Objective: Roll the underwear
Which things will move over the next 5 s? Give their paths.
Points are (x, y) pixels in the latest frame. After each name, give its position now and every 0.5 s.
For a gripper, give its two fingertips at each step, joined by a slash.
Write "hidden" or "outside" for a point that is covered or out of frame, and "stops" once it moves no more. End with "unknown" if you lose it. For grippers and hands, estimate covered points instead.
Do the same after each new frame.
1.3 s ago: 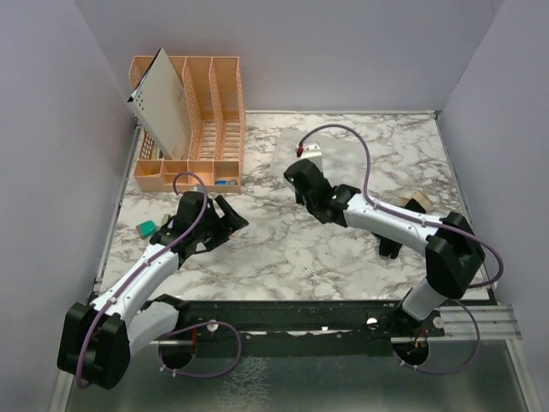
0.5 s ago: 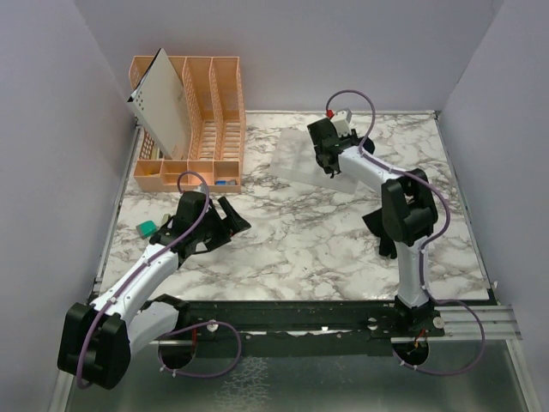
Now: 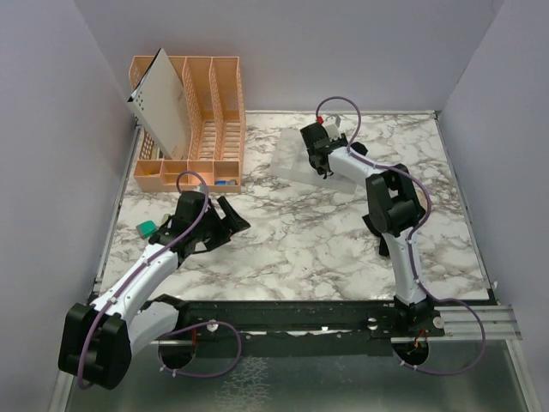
black underwear with beige waistband: (396, 223) (396, 223) (396, 223) (396, 223) (396, 223) (396, 223) (396, 223) (396, 223) (396, 221) (396, 207) (396, 194)
rolled black garment: (352, 154) (351, 157) (350, 159) (349, 162) stops
robot's right gripper: (349, 160)/(355, 159) (348, 162)/(353, 161) (347, 166)/(353, 165) (346, 168)/(352, 169) (341, 162)/(356, 163) (352, 147)/(352, 147) (353, 156)/(353, 156) (353, 134)/(374, 137) (411, 197)/(432, 214) (412, 190)/(425, 202) (419, 197)/(421, 199)

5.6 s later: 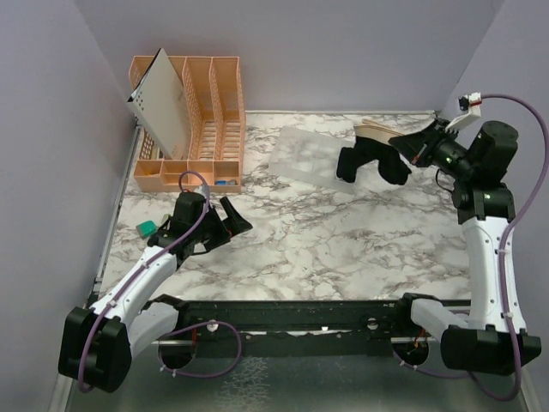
black underwear with beige waistband: (381, 152) (300, 203) (278, 220) (305, 220) (305, 220) (305, 220) (305, 220) (305, 220) (305, 221) (305, 222) (315, 228)
robot's left gripper: (230, 238)/(251, 225) (208, 211)/(232, 197) (190, 213)/(216, 197) (202, 223)/(227, 209) (204, 223)/(229, 209) (204, 225)/(229, 211) (204, 224)/(228, 210) (204, 225)/(229, 211) (196, 226)/(220, 209) (196, 227)/(219, 210) (203, 228)/(227, 213)
robot's right gripper: (392, 140)/(392, 140) (304, 179)/(304, 179) (302, 193)/(304, 194) (292, 196)/(309, 197) (270, 206)/(289, 204) (276, 219)/(287, 216) (276, 191)/(276, 191) (272, 168)/(286, 166) (262, 220)/(285, 212) (285, 211)/(285, 211) (315, 215)/(315, 215)

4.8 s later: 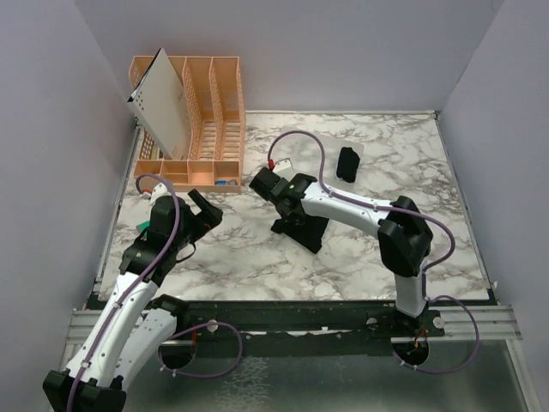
black underwear with beige waistband: (305, 223) (329, 235) (352, 246) (353, 247) (354, 248) (354, 248) (354, 248) (354, 248) (339, 231) (319, 210) (300, 218)
robot's left gripper: (196, 227)/(220, 211) (225, 227)/(248, 216) (293, 231)/(314, 230) (317, 239)/(328, 241) (325, 243)/(326, 243) (326, 243)/(326, 243) (326, 244)/(326, 244) (326, 243)/(326, 243) (325, 242)/(325, 242) (285, 200)/(285, 200) (245, 205)/(245, 205)
robot's right gripper: (298, 211)/(298, 211) (372, 234)/(372, 234) (372, 239)/(372, 239) (373, 238)/(373, 238) (342, 228)/(356, 230) (330, 235)/(342, 234) (327, 234)/(340, 232) (328, 235)/(341, 231) (338, 228)/(338, 228) (354, 189)/(354, 189) (334, 200)/(334, 200)

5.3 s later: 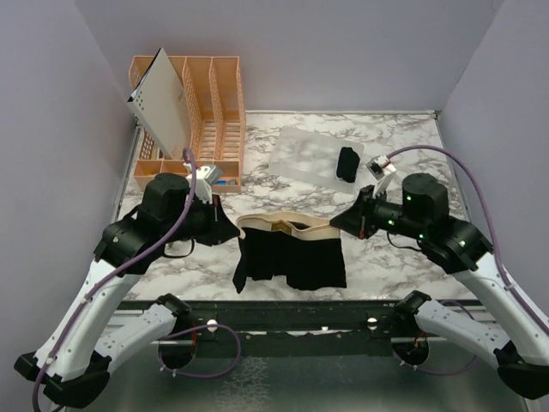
black underwear with beige waistband: (290, 251) (292, 253) (294, 235) (296, 216) (303, 237) (305, 257) (300, 239) stops
robot's left gripper: (240, 231)/(240, 231) (255, 223)/(255, 223) (245, 203)/(246, 203) (249, 195)/(249, 195) (243, 236)/(243, 236) (254, 229)/(254, 229) (251, 209)/(256, 211) (239, 203)/(257, 207) (270, 216)/(285, 214) (311, 191)/(326, 190) (301, 201)/(318, 200)
robot's right gripper: (331, 220)/(331, 220) (329, 219)/(329, 219) (328, 197)/(330, 197) (329, 188)/(329, 188) (356, 223)/(356, 223) (347, 221)/(347, 221) (336, 196)/(343, 195) (349, 200)/(366, 201) (353, 237)/(365, 242) (355, 242)/(364, 246) (356, 243)/(365, 247)

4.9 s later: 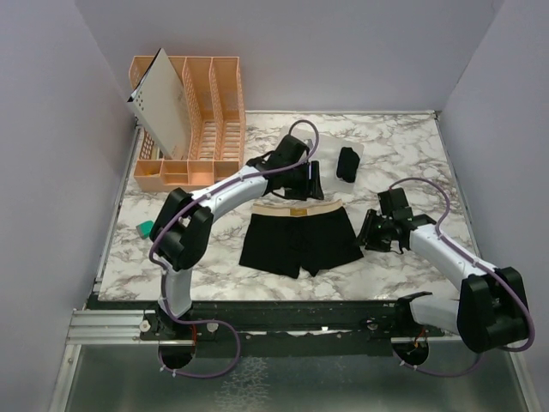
black underwear with beige waistband: (300, 239) (300, 239) (300, 239) (300, 239) (300, 239) (300, 239) (300, 239) (292, 234) (284, 226) (282, 224) (262, 220)
robot's left gripper: (307, 198)/(323, 198) (244, 211)/(263, 204) (228, 255)/(243, 246) (238, 261)/(247, 256) (240, 261)/(245, 259) (243, 261)/(244, 261) (245, 260)/(245, 260) (245, 254)/(245, 254) (239, 238)/(239, 238) (236, 230)/(236, 230) (217, 236)/(217, 236)
robot's right gripper: (356, 243)/(365, 247) (346, 221)/(355, 224) (280, 203)/(289, 203) (259, 201)/(267, 200) (247, 205)/(257, 204) (250, 209)/(260, 207) (253, 205)/(256, 204) (250, 203)/(250, 203) (242, 184)/(242, 184) (247, 187)/(247, 187) (228, 178)/(228, 178)

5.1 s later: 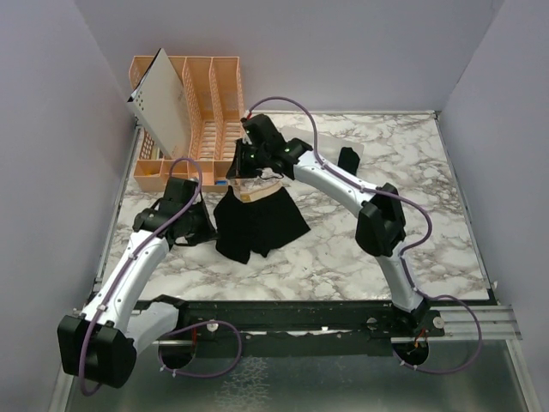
black underwear with beige waistband: (258, 219) (267, 215) (273, 216) (276, 216) (276, 216) (276, 215) (276, 215) (277, 219) (286, 242) (288, 249) (288, 252)
robot's left gripper: (219, 236)/(219, 236) (239, 217)/(239, 217) (278, 218)/(278, 218) (299, 217)/(299, 217) (296, 223)/(312, 216) (258, 237)/(279, 228) (252, 253)/(271, 244) (261, 252)/(263, 250) (266, 274)/(266, 274) (252, 279)/(268, 270) (248, 231)/(265, 223)
robot's right gripper: (229, 177)/(229, 177) (258, 166)/(258, 166) (265, 171)/(265, 171) (281, 175)/(281, 175) (276, 173)/(284, 173) (298, 176)/(308, 176) (306, 217)/(315, 218) (305, 224)/(308, 225) (320, 253)/(320, 253) (322, 242)/(330, 244) (303, 210)/(308, 211)

